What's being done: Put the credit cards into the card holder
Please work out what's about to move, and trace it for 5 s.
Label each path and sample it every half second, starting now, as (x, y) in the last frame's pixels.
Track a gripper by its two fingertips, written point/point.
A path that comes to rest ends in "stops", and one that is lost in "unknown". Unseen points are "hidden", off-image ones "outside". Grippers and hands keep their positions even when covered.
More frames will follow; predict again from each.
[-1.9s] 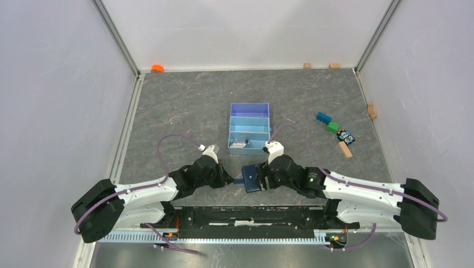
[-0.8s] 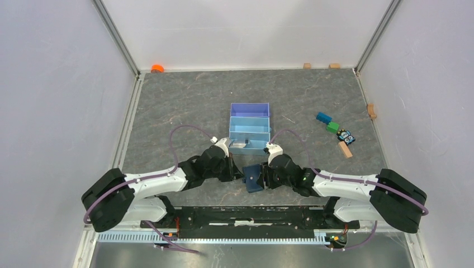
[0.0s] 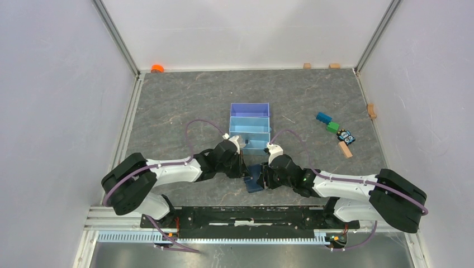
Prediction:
dark blue card holder: (253, 178) (253, 178) (253, 178) (252, 178) (251, 178) (250, 178) (250, 178) (249, 180) (246, 184) stops
robot's left gripper: (250, 175)/(250, 175) (250, 175)/(250, 175) (250, 175)/(250, 175) (251, 175)/(251, 175) (253, 178)/(253, 178) (253, 179)/(253, 179) (256, 173)/(257, 173) (234, 168)/(244, 170) (228, 178)/(242, 182) (234, 179)/(246, 183) (237, 180)/(242, 182)
robot's right gripper: (258, 181)/(263, 179) (257, 181)/(262, 179) (257, 181)/(262, 179) (257, 182)/(262, 179) (254, 181)/(260, 179) (254, 181)/(260, 178) (255, 181)/(260, 179) (253, 182)/(259, 180) (249, 188)/(256, 186) stops

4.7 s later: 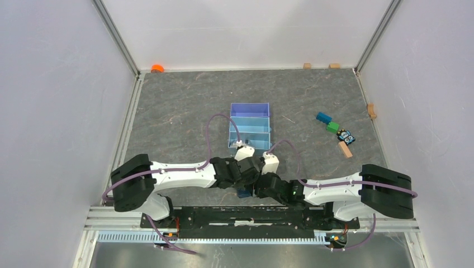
robot's left gripper: (236, 180)/(244, 182) (238, 181)/(242, 182) (239, 180)/(242, 181) (240, 181)/(240, 181) (240, 182)/(240, 182) (240, 180)/(240, 180) (241, 179)/(241, 179) (243, 177)/(243, 177) (235, 180)/(236, 180) (219, 181)/(230, 182) (230, 178)/(242, 180)

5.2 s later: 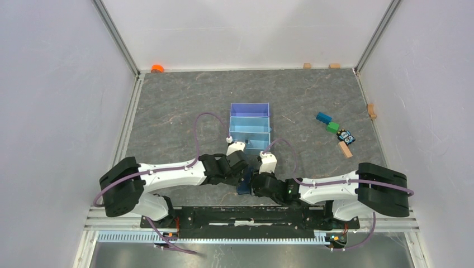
robot's left gripper: (233, 178)/(240, 179) (232, 177)/(235, 178) (231, 176)/(233, 176) (232, 176)/(232, 176) (234, 178)/(234, 178) (238, 175)/(238, 175) stops

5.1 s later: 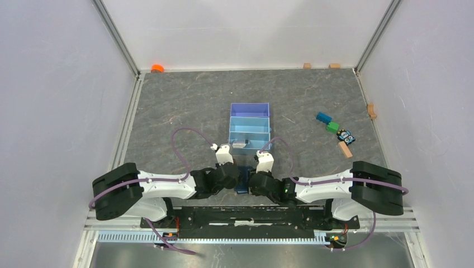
robot's left gripper: (242, 176)/(242, 176) (240, 180)/(240, 180) (239, 184)/(239, 184) (238, 183)/(240, 183) (227, 175)/(231, 175) (225, 184)/(229, 184) (230, 183)/(231, 183) (232, 183)/(233, 183) stops
robot's right gripper: (246, 183)/(253, 182) (245, 183)/(252, 182) (245, 183)/(252, 181) (250, 179)/(259, 176) (238, 180)/(252, 172) (237, 182)/(250, 175) (236, 180)/(249, 174) (238, 179)/(249, 174) (238, 178)/(249, 173) (238, 176)/(250, 172) (240, 174)/(249, 171)

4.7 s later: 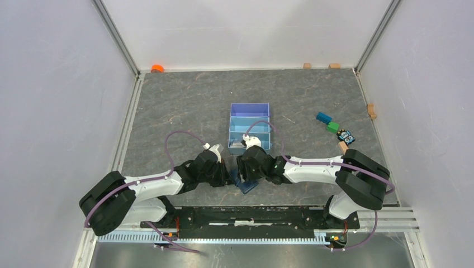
dark blue card holder: (244, 179) (246, 180) (247, 181) (251, 180) (255, 178) stops
robot's left gripper: (234, 182)/(234, 182) (234, 182)/(234, 182) (235, 180)/(239, 179) (245, 172)/(251, 171) (241, 171)/(252, 172) (246, 172)/(250, 172) (246, 171)/(253, 172) (245, 171)/(254, 175) (238, 171)/(243, 174) (233, 172)/(238, 173) (238, 172)/(240, 173)
robot's right gripper: (239, 175)/(250, 172) (241, 174)/(250, 171) (245, 179)/(255, 177) (254, 176)/(270, 172) (259, 182)/(268, 178) (259, 180)/(264, 180) (262, 179)/(262, 179) stops

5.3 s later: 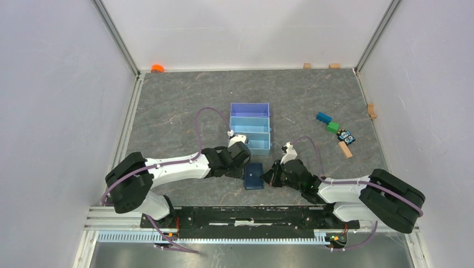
robot's left gripper: (238, 172)/(241, 172) (238, 171)/(240, 171) (240, 172)/(240, 172) (246, 172)/(246, 172) stops

